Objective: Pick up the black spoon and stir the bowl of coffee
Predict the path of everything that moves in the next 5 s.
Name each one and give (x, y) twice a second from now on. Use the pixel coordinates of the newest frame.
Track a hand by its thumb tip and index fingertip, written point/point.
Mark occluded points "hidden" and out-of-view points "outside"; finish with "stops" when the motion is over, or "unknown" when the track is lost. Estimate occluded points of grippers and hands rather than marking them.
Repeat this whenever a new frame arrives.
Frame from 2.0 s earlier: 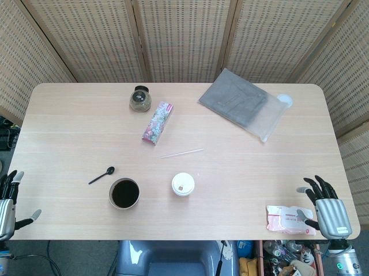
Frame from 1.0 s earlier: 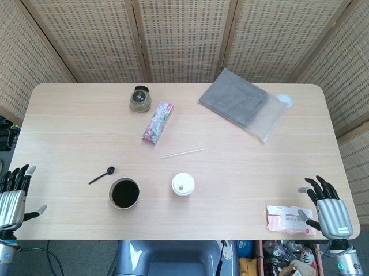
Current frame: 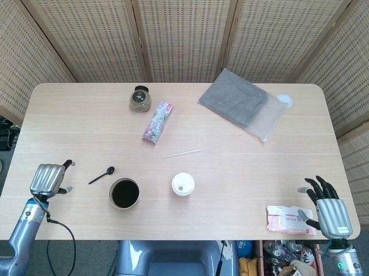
left robot hand: (71, 188)/(74, 164) (81, 181)/(85, 167) (91, 181)/(94, 168) (94, 182)/(96, 170) (95, 182)/(96, 170) (94, 180)/(96, 168) (93, 177)/(95, 166) (92, 177)/(93, 171) stops
right robot hand: (299, 210)/(298, 190) (302, 212)/(300, 191) (303, 212)/(302, 191) (305, 212)/(305, 192) (306, 213)/(306, 192) (307, 213)/(307, 192) (309, 214)/(309, 193) stops

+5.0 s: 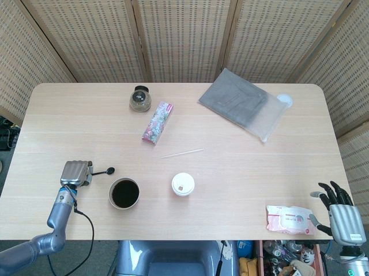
left robot hand: (91, 175)/(92, 171) (92, 174)/(93, 171) (93, 175)/(93, 171) (94, 175)/(95, 171) (95, 176)/(95, 171) (95, 176)/(96, 171) (94, 176)/(95, 171) (94, 177)/(95, 172) (93, 177)/(94, 172) (88, 174)/(89, 170) (86, 165)/(88, 160)

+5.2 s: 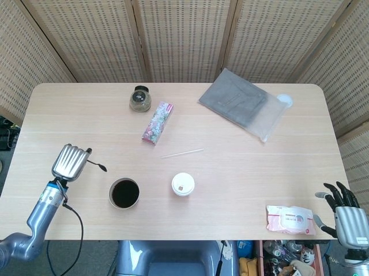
black spoon: (96, 164) (107, 177) (115, 187) (119, 192) hidden hidden hidden hidden (126, 193) hidden hidden
left robot hand: (85, 162)/(88, 157) (102, 175)/(105, 171) (112, 183)/(116, 180) (120, 188)/(124, 185) (133, 188)/(137, 185) (129, 185)/(133, 182) (128, 189)/(132, 187) (132, 186)/(136, 183) (124, 186)/(128, 184) (132, 188)/(136, 186) (128, 184)/(132, 181)
right robot hand: (315, 215)/(315, 194) (316, 217)/(318, 195) (319, 219)/(320, 197) (322, 220)/(324, 199) (326, 221)/(329, 200) (326, 221)/(330, 200) (325, 221)/(329, 200) (330, 222)/(334, 201) stops

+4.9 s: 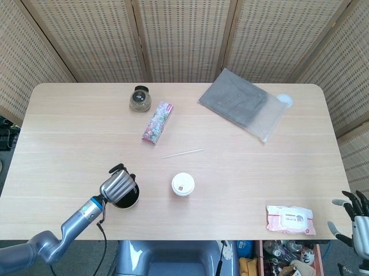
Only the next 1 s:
left robot hand: (129, 183)/(133, 181) (122, 185)/(125, 182) (118, 183)/(126, 169)

